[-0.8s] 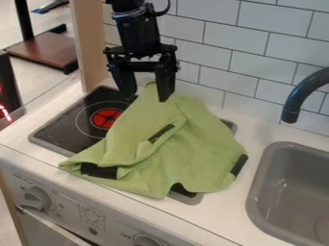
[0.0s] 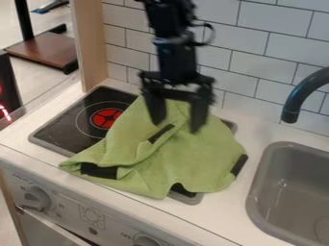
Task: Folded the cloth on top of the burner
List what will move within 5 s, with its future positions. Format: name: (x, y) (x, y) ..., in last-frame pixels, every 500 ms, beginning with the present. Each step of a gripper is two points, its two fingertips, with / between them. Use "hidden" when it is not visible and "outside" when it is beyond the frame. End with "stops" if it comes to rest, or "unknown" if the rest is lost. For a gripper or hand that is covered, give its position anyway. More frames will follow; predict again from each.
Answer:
green cloth: (164, 145) (164, 145) (164, 145) (165, 145) (165, 146) (165, 146) (166, 145) (155, 145) (146, 141) (140, 141) (137, 141)
black robot gripper: (158, 124)/(195, 132) (175, 146)/(212, 160) (193, 167)/(229, 187) (207, 180)/(234, 197) (219, 187)/(229, 195) (221, 186)/(228, 192) (227, 178)/(233, 180) (196, 148)/(202, 150) (143, 128)/(149, 129) (113, 136)/(120, 137) (90, 140)/(106, 142)

